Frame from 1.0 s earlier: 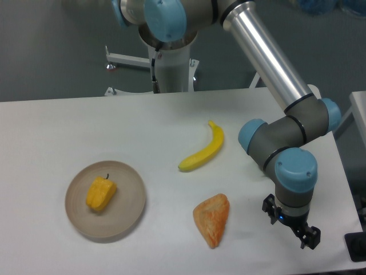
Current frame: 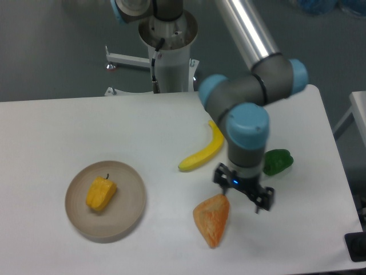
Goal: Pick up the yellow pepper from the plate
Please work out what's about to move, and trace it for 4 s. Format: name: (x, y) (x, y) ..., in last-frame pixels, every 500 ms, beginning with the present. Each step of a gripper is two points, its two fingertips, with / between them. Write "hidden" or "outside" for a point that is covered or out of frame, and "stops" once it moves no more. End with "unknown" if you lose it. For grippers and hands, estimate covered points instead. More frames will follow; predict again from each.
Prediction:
yellow pepper: (101, 194) (101, 194) (101, 194) (101, 194) (101, 194) (101, 194) (107, 194) (115, 195) (124, 196)
gripper: (262, 211)/(232, 194) (186, 194)/(155, 182) (131, 183)/(100, 173) (126, 186)/(97, 174) (115, 189)/(87, 176) (112, 189)/(85, 176) (113, 189)/(88, 176) (108, 188)/(92, 180) (113, 189)/(100, 181)

